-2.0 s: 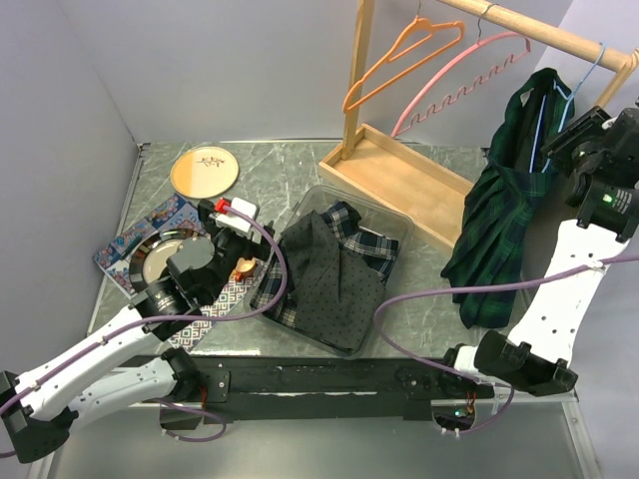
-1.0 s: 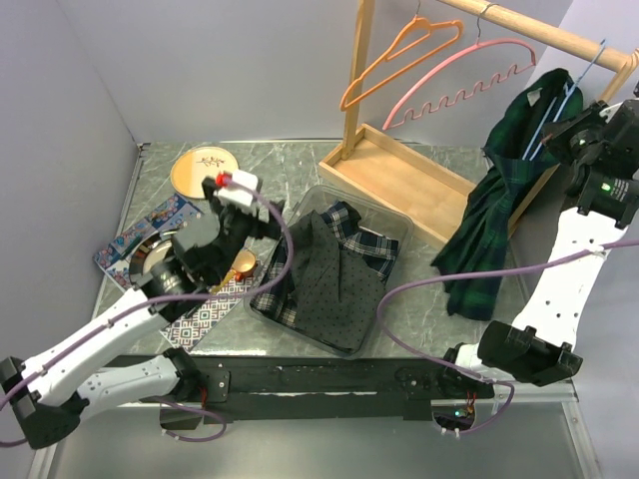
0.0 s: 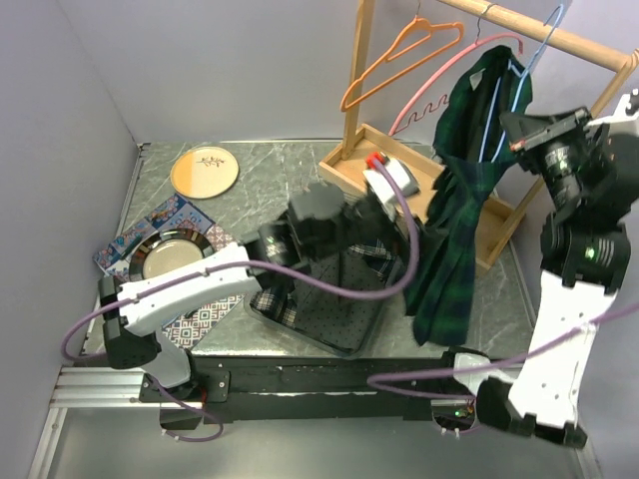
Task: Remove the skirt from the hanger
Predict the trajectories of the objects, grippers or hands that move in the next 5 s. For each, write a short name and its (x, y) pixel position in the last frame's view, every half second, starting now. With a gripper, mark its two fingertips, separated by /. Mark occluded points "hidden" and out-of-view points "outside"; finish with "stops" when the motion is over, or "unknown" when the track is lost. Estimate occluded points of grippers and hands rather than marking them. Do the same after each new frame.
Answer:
green plaid skirt: (466, 195) (464, 207) (473, 213) (438, 197) (360, 172) (325, 209) (301, 223) (295, 222) (356, 260) (346, 273) (347, 267)
blue wire hanger: (512, 92) (513, 113) (525, 122) (514, 130) (472, 149) (438, 209) (431, 254) (446, 254) (467, 254) (482, 245) (483, 248)
pink plastic hanger: (457, 76) (460, 79) (459, 80) (463, 81) (468, 68) (466, 70) (458, 82) (471, 86) (466, 86) (464, 87) (462, 81)
robot's left gripper: (420, 191)/(448, 230) (464, 221)/(495, 266) (455, 234)/(455, 235) (404, 238)/(404, 238) (307, 167)/(307, 167) (309, 169)/(309, 169) (279, 159)/(279, 159) (274, 163)/(274, 163) (347, 189)/(347, 189) (318, 240)/(318, 240) (314, 189)/(349, 198)
robot's right gripper: (507, 112)/(507, 112) (509, 130)/(509, 130) (504, 134)/(504, 134) (520, 109)/(520, 109) (472, 132)/(472, 132) (435, 226)/(435, 226) (445, 260)/(445, 260) (463, 264)/(463, 264) (481, 270)/(481, 270) (485, 255)/(485, 255) (483, 257)/(483, 257)

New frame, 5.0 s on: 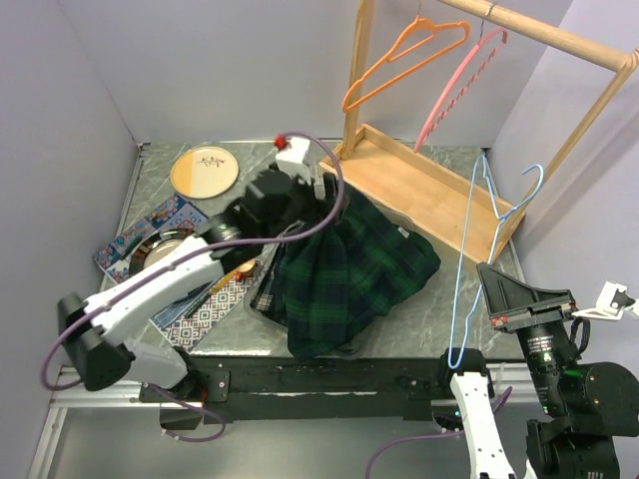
green plaid skirt: (347, 267) (345, 267) (342, 265) (338, 265) (303, 272) (304, 272) (309, 269) (310, 267) (310, 267) (310, 267) (315, 269)
blue wire hanger: (482, 247) (501, 251) (539, 264) (529, 260) (502, 248) (499, 244) (501, 244) (497, 243) (497, 243) (496, 243) (519, 220)
robot's left gripper: (313, 190)/(348, 198) (389, 242)/(418, 273) (403, 261)/(428, 289) (398, 242)/(399, 243) (326, 248)/(327, 248) (330, 250)/(363, 260) (258, 221)/(292, 218) (244, 254)/(259, 251) (253, 242)/(263, 240) (251, 254)/(258, 253) (309, 227)/(309, 227)
robot's right gripper: (483, 257)/(483, 257) (502, 266)/(502, 266) (533, 289)/(533, 289) (526, 282)/(526, 282) (502, 262)/(502, 262) (499, 257)/(499, 257) (503, 260)/(503, 260) (498, 259)/(498, 259) (498, 260)/(498, 260) (497, 260)/(497, 260) (509, 235)/(509, 235)

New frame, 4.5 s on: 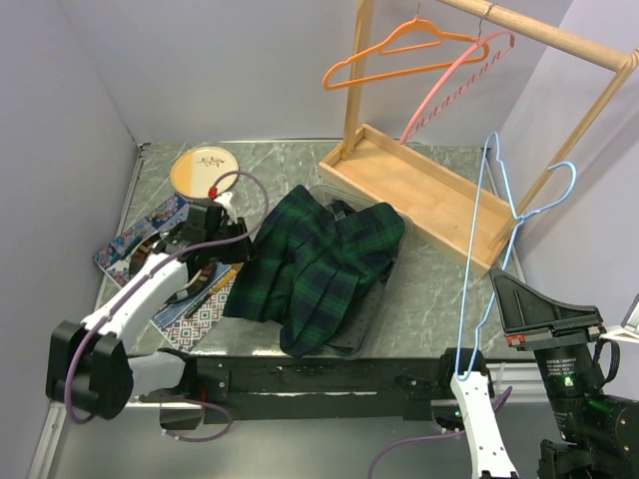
green plaid skirt: (310, 267) (315, 269) (320, 271) (317, 270) (313, 269) (317, 267) (327, 268) (324, 271) (326, 271) (330, 271) (334, 274)
blue wire hanger: (496, 243) (519, 220) (542, 197) (525, 195) (507, 199) (498, 198) (486, 198) (483, 193) (493, 173) (499, 150) (507, 120)
robot's left gripper: (251, 253)/(258, 253) (308, 227)/(308, 227) (307, 261)/(328, 262) (277, 239)/(308, 246) (231, 240)/(266, 238) (262, 254)/(263, 254) (316, 249)/(316, 249) (305, 251)/(333, 255) (303, 242)/(332, 249) (345, 267)/(373, 279) (347, 302)/(374, 317)
robot's right gripper: (497, 260)/(497, 260) (509, 235)/(509, 235) (534, 202)/(534, 202) (524, 201)/(524, 201) (500, 203)/(500, 203) (494, 202)/(494, 202) (484, 201)/(484, 201) (474, 197)/(474, 197) (481, 179)/(481, 179) (496, 159)/(496, 159) (501, 126)/(501, 126)

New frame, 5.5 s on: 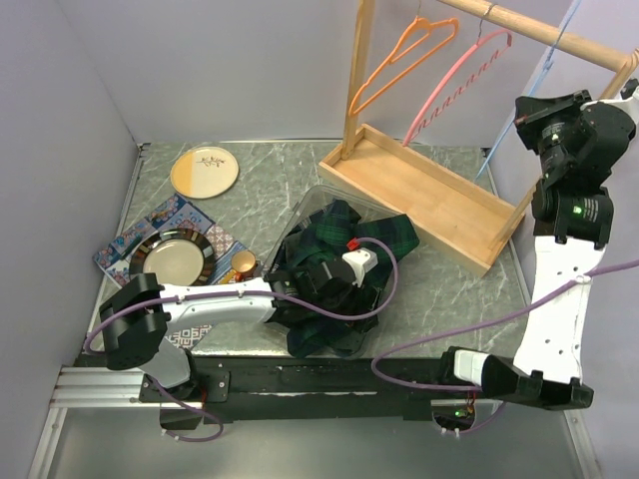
blue wire hanger: (530, 88) (531, 110) (531, 110) (530, 116) stops
robot's left gripper: (351, 306)/(378, 323) (350, 302)/(379, 320) (363, 272)/(394, 292) (344, 253)/(376, 272) (328, 294)/(352, 312) (339, 310)/(360, 332) (342, 313)/(361, 338) (343, 313)/(362, 339) (331, 282)/(357, 308) (299, 259)/(334, 275) (280, 244)/(318, 259)
robot's right gripper: (522, 98)/(522, 98) (525, 105)/(529, 116) (498, 152)/(515, 177) (462, 200)/(478, 217) (458, 218)/(471, 229) (412, 227)/(426, 236) (339, 210)/(364, 216) (332, 221)/(337, 222) (349, 247)/(349, 247) (348, 243)/(353, 245) (343, 214)/(362, 219)

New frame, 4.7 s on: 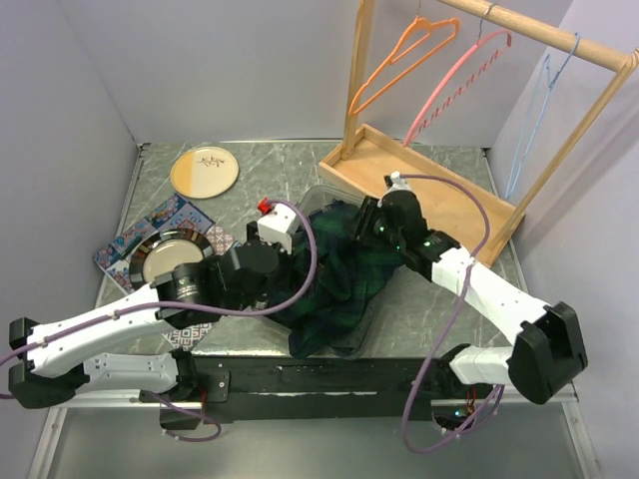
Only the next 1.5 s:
robot's left gripper: (286, 251)/(323, 266) (273, 241)/(311, 256) (268, 233)/(300, 248) (252, 228)/(280, 243)
robot's right gripper: (344, 227)/(356, 230) (350, 207)/(377, 216) (402, 211)/(428, 218) (414, 219)/(438, 224)

